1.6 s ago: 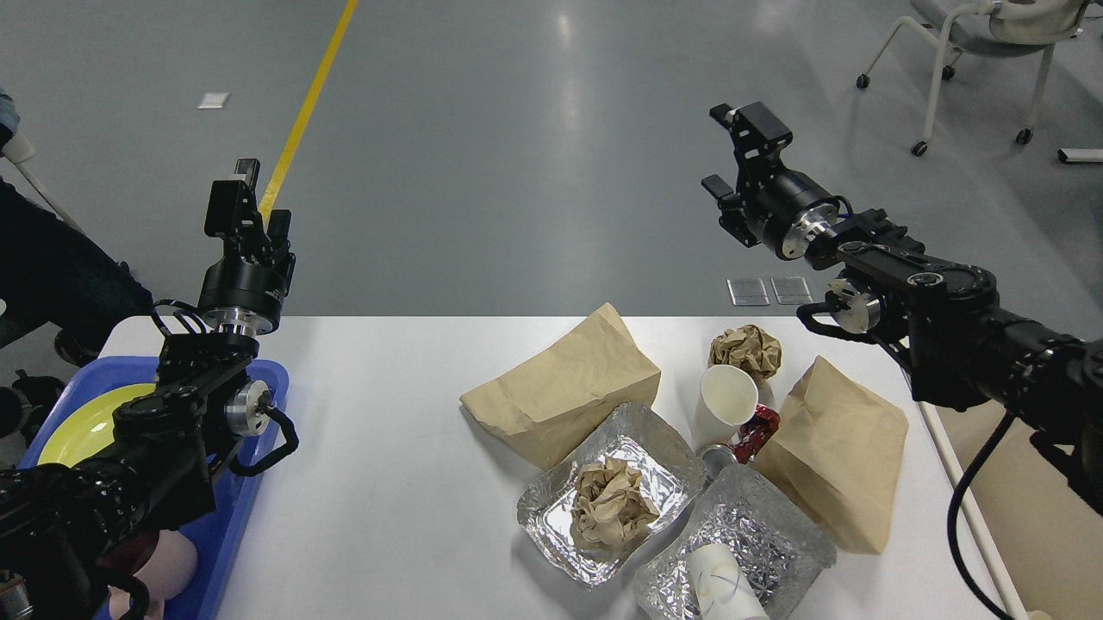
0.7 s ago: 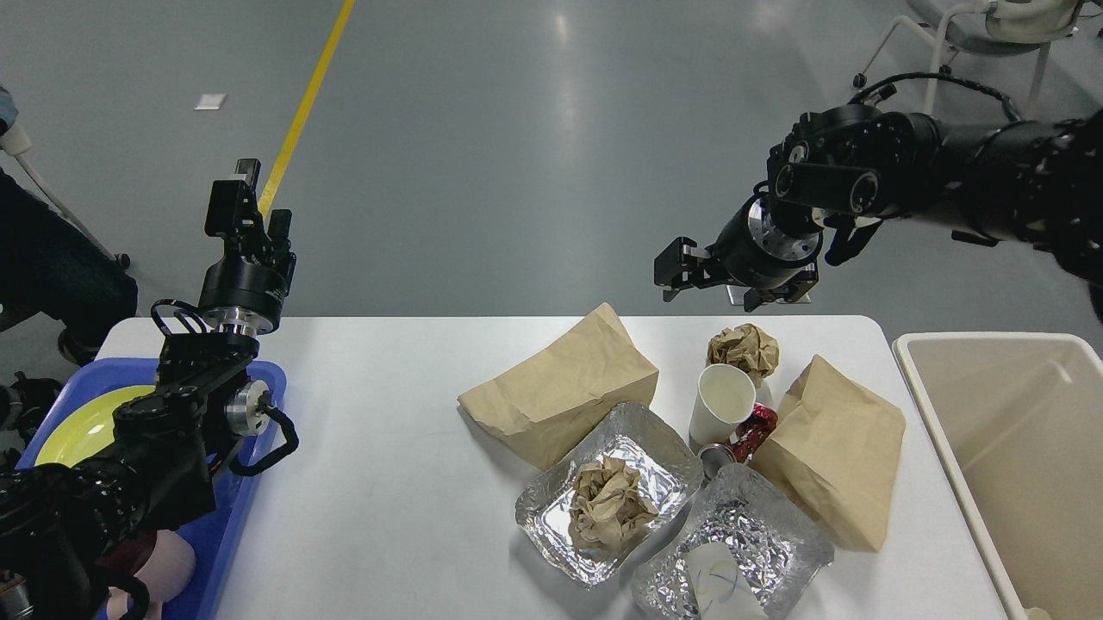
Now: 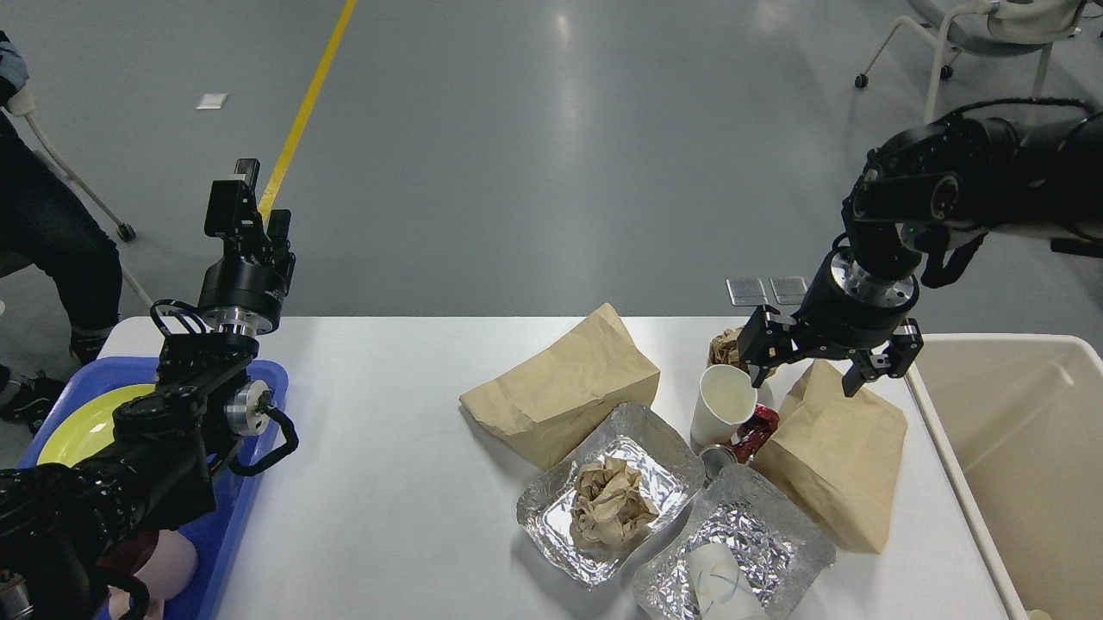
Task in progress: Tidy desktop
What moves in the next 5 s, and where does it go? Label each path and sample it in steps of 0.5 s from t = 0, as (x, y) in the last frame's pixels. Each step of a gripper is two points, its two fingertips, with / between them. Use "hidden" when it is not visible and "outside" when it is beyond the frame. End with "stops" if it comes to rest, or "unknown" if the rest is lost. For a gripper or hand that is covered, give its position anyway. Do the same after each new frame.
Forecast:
brown paper bag: (831, 453) (831, 453) (831, 453) (842, 457) (892, 452) (909, 314) (941, 232) (1035, 343) (1040, 449) (1006, 507) (989, 536)
robot's right gripper: (759, 377)/(843, 384) (766, 428)/(844, 437) (761, 443)/(835, 451) (797, 451)/(815, 452) (858, 453)/(858, 453) (929, 245)/(929, 245) (930, 121)/(930, 121) (1055, 306)/(1055, 306) (1059, 375)/outside (1008, 343)/(1079, 386) (838, 268)/(910, 297)

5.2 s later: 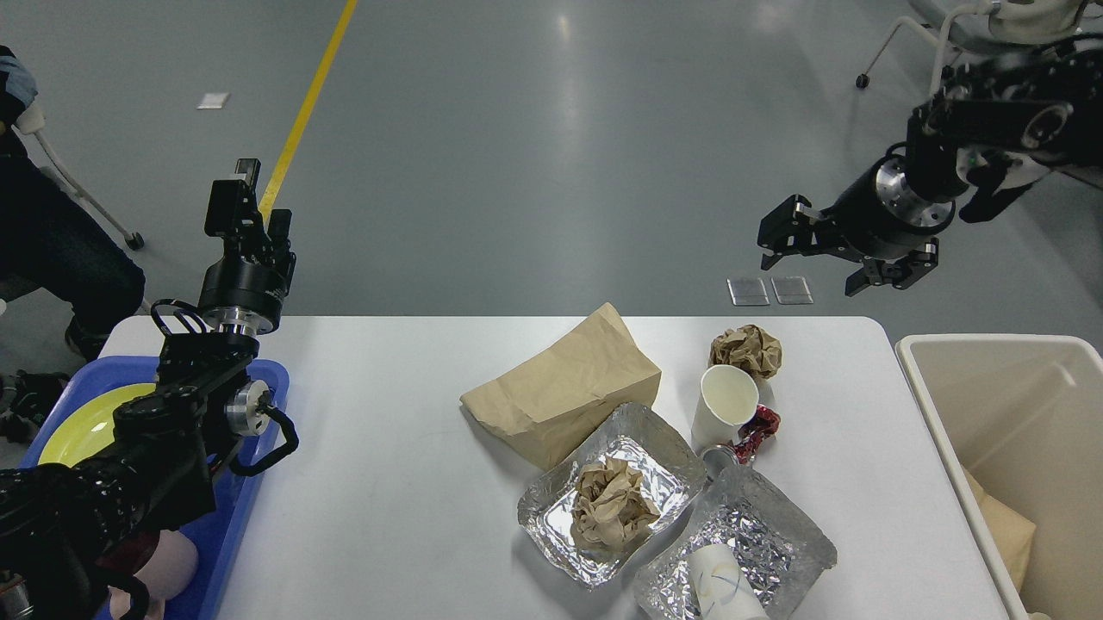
white paper cup: (724, 406) (724, 406) (724, 406) (724, 407) (728, 395) (742, 354) (802, 197) (982, 301) hidden hidden hidden
robot's right gripper: (759, 258)/(837, 280) (712, 343)/(786, 356) (728, 386)/(797, 401) (752, 407)/(752, 407) (757, 398)/(757, 398) (782, 343)/(782, 343) (839, 196)/(839, 196) (1018, 313)/(1018, 313) (1054, 409)/outside (993, 351)/(1058, 399) (858, 306)/(922, 345)

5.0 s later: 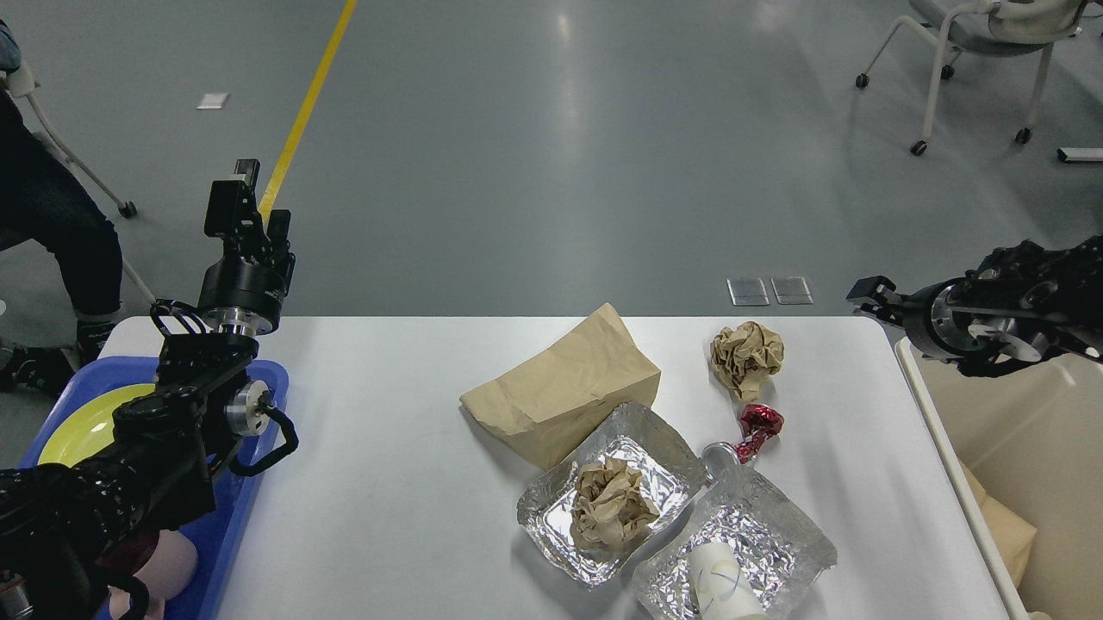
crushed red can: (741, 443) (741, 443) (741, 443) (741, 443) (741, 443) (741, 443) (744, 450) (791, 434) (847, 313) (847, 158) (980, 260)
robot's right gripper: (866, 303)/(929, 343) (772, 306)/(845, 339) (767, 397)/(833, 430) (754, 406)/(814, 439) (747, 419)/(799, 449) (749, 427)/(775, 442) (764, 438)/(764, 438) (810, 419)/(811, 420) (874, 287)/(875, 288) (839, 126)/(844, 130) (1020, 253)/(1032, 261)

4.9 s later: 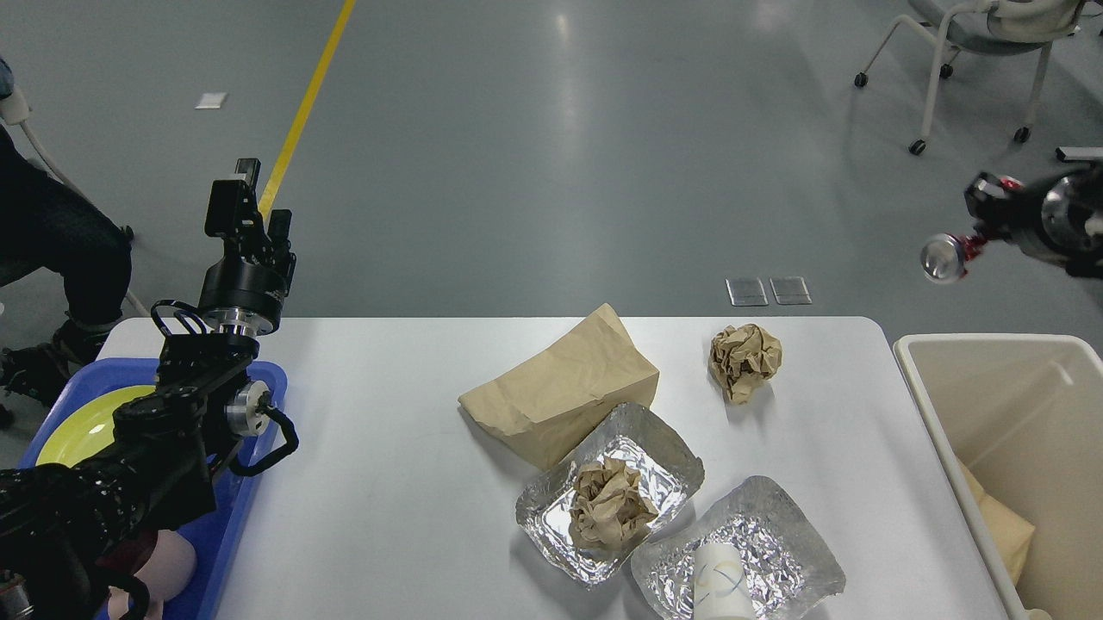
crushed red can: (969, 232) (1052, 427) hidden hidden hidden hidden hidden hidden hidden hidden hidden
crumpled brown paper ball: (745, 358) (745, 358) (745, 358) (745, 358) (745, 358) (745, 358) (745, 358) (745, 358) (742, 364) (755, 321) (777, 191)
robot's right gripper: (997, 225)/(1003, 229) (1058, 398)/outside (1009, 354)/(1075, 400) (804, 214)/(876, 237) (704, 244)/(783, 263) (738, 327)/(804, 351) (751, 343)/(805, 376) (764, 335)/(806, 363) (775, 356)/(776, 356) (786, 321)/(786, 321) (819, 177)/(819, 177)

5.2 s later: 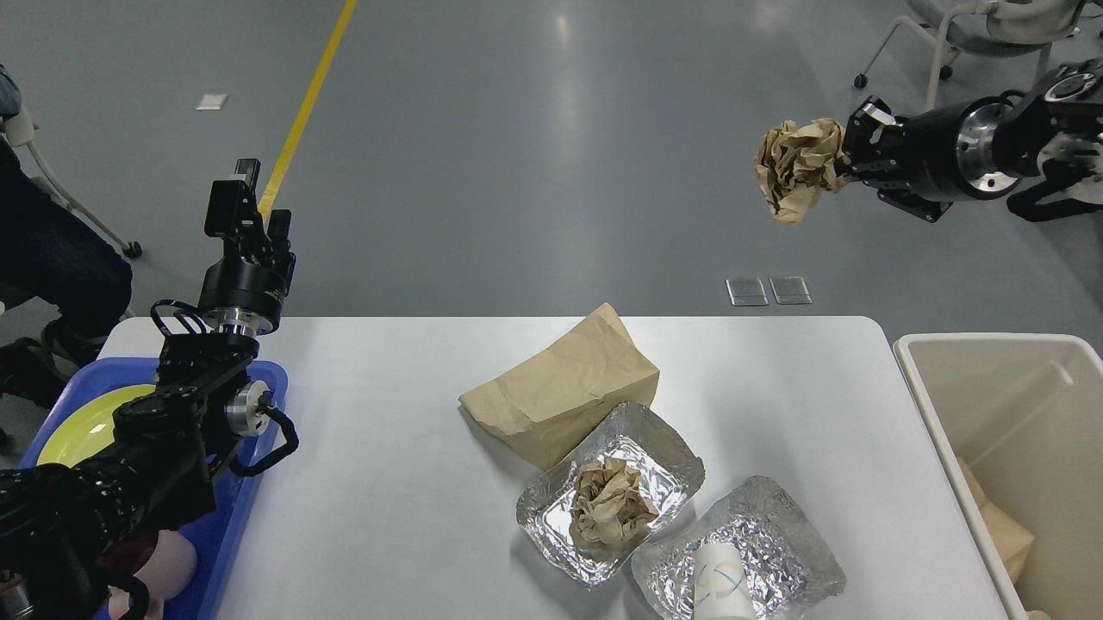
crumpled brown paper ball: (801, 167) (903, 356) (998, 530) hidden hidden hidden hidden hidden hidden hidden hidden
aluminium foil tray: (739, 560) (739, 560) (739, 560) (739, 560) (739, 560) (739, 560) (739, 560) (740, 559) (756, 551) (805, 520) (867, 445)
white paper cup with blue mark: (722, 589) (722, 589) (722, 589) (722, 589) (722, 589) (722, 589) (722, 589) (723, 589) (741, 580) (786, 543) (841, 468)
robot's right gripper: (850, 162)/(850, 162) (1067, 339)/(1068, 340) (1039, 445)/(1091, 509) (962, 348)/(1028, 394) (731, 307)/(806, 330) (733, 401)/(811, 398) (794, 486)/(860, 459) (802, 538)/(868, 512) (804, 519)/(842, 500) (856, 497)/(856, 497) (930, 432)/(930, 432)

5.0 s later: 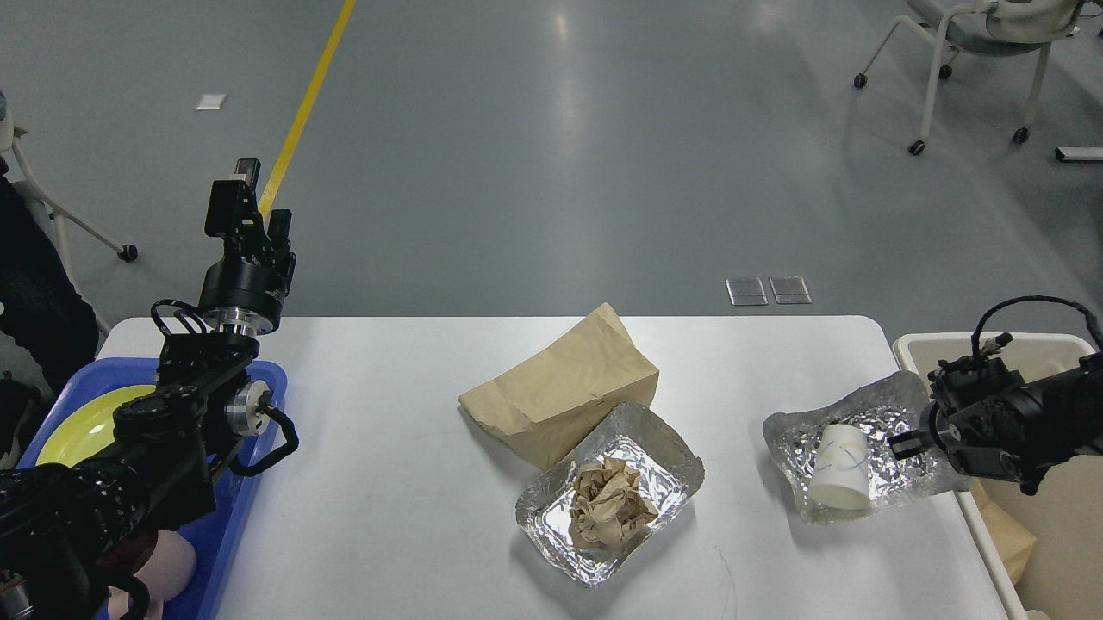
aluminium foil tray: (867, 446) (839, 383) (816, 316) (895, 247) (1039, 340) (1059, 469) (1027, 579) stops
white paper cup with blue mark: (841, 468) (807, 394) (778, 316) (854, 243) (1005, 325) (1022, 461) (1012, 581) (1015, 571) (1004, 551) stops
robot's right gripper: (929, 433)/(929, 433) (924, 400)/(924, 400) (892, 324)/(892, 324) (963, 240)/(963, 240) outside outside (1051, 320)/(1083, 385) (819, 219)/(871, 265) (708, 268)/(785, 297) (695, 399)/(765, 434) (688, 472)/(745, 518)

